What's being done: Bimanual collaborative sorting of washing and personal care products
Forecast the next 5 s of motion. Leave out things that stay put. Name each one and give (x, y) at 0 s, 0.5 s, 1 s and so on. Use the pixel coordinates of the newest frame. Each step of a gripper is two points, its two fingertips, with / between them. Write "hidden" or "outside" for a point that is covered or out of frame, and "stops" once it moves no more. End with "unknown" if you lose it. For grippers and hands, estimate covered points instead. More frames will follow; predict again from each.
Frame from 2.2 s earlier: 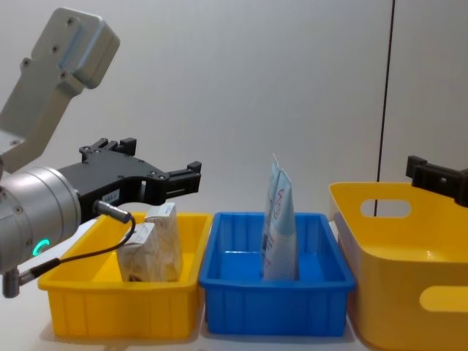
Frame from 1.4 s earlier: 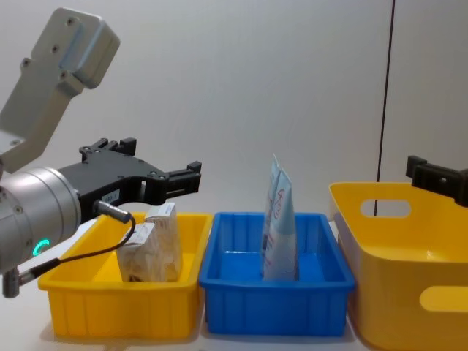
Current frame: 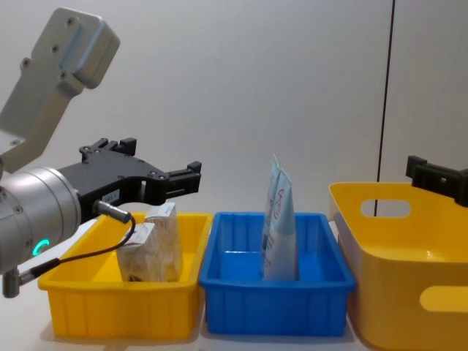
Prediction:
left gripper: (129, 147)/(196, 175) (129, 148)/(196, 176) (129, 167)/(195, 192) (126, 189)/(191, 208) (120, 199)/(184, 212) (115, 208)/(180, 217) (114, 219)/(178, 228) (113, 230)/(175, 239) (115, 237)/(176, 244) (116, 240)/(177, 246) (120, 241)/(173, 247)

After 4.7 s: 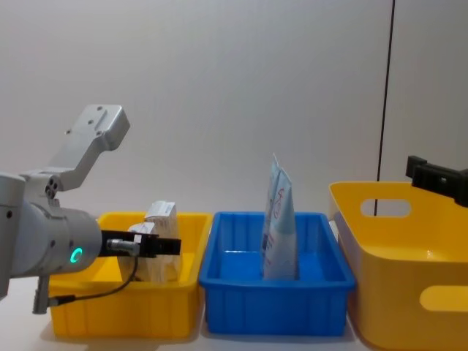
white leaf-patterned carton: (142, 266) (144, 265) (146, 264) (149, 251) (154, 220) (170, 182) (202, 133) (236, 94) (269, 103) (285, 142) (287, 170)
left gripper: (116, 241)/(177, 247) (124, 242)/(170, 247) (132, 243)/(164, 247) (139, 231)/(162, 234) (143, 199)/(166, 202) (159, 158)/(181, 163) (192, 106)/(211, 112) (226, 64)/(243, 71) (260, 69)/(274, 78) (274, 103)/(286, 115) (275, 127)/(287, 141)

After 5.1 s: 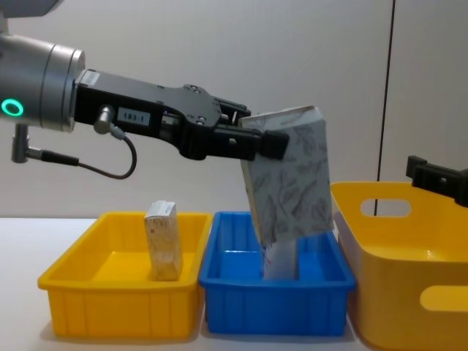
white leaf-patterned carton: (287, 175) (292, 184) (294, 188) stops
left gripper: (275, 132)/(287, 146) (281, 140)/(292, 155) (283, 142)/(294, 158) stops
right gripper: (411, 167)/(467, 155) (411, 167)/(467, 155) (400, 159)/(463, 149) (406, 159)/(454, 144) (416, 161)/(445, 140) (426, 163)/(435, 135) (409, 176)/(413, 143) (384, 191)/(386, 153) (359, 205)/(360, 164) (336, 211)/(339, 171) (314, 214)/(319, 178)

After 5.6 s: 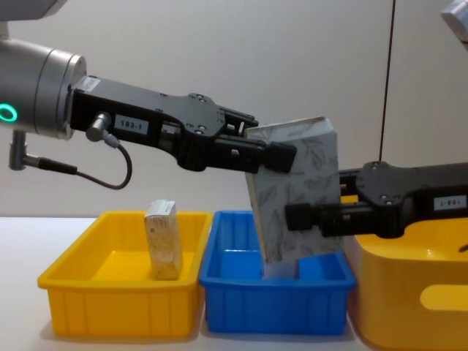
white leaf-patterned carton: (295, 189) (299, 187) (303, 184) (318, 177) (350, 163) (382, 139) (411, 130) (436, 131) (456, 150) (452, 198) (434, 249)
left gripper: (283, 143)/(295, 159) (280, 138)/(295, 163) (278, 132)/(295, 167) (264, 124)/(287, 162) (232, 114)/(267, 142) (195, 107)/(240, 126) (161, 104)/(212, 117) (144, 104)/(197, 114) (139, 104)/(192, 114) stops
right gripper: (287, 217)/(295, 186) (291, 214)/(298, 188) (294, 210)/(300, 189) (308, 202)/(314, 184) (338, 186)/(346, 169) (367, 159)/(380, 147) (395, 147)/(412, 139) (421, 145)/(441, 140) (440, 162)/(461, 156) (441, 182)/(467, 176) (431, 193)/(467, 188)

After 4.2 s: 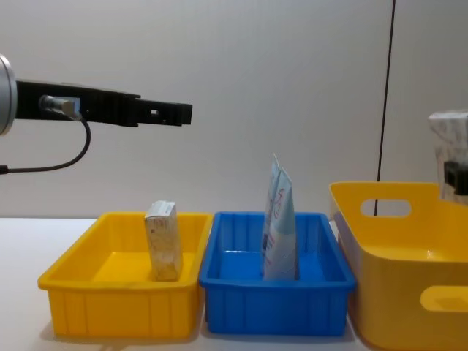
white leaf-patterned carton: (463, 161) (445, 223) (427, 250) (410, 254) (400, 257) stops
right gripper: (447, 173)/(467, 167) (438, 188)/(467, 182) (425, 191)/(466, 187) (410, 187)/(463, 184) (379, 182)/(437, 180) (327, 179)/(384, 177) (290, 189)/(347, 185) (272, 198)/(328, 193) (265, 203)/(321, 198) (264, 208)/(317, 203) (270, 210)/(306, 205)

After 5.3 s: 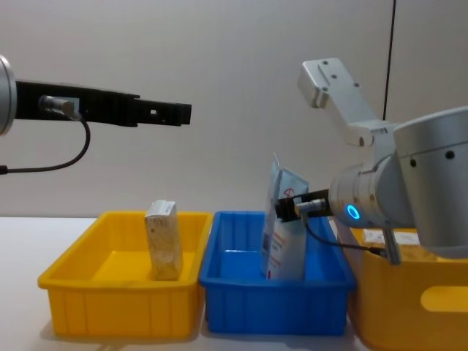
light blue and white tube: (288, 240) (295, 241) (306, 219) (328, 154) (382, 112) (420, 106) (435, 167) (444, 258) (446, 261) (448, 264) (450, 265)
right gripper: (279, 209)/(294, 205) (282, 208)/(292, 205) (294, 181)/(305, 179) (329, 107)/(341, 106) (389, 63)/(400, 61) (427, 58)/(438, 54) (433, 91)/(452, 87) (431, 115)/(467, 110) (411, 111)/(456, 105) (391, 106)/(445, 100) (380, 104)/(438, 97)

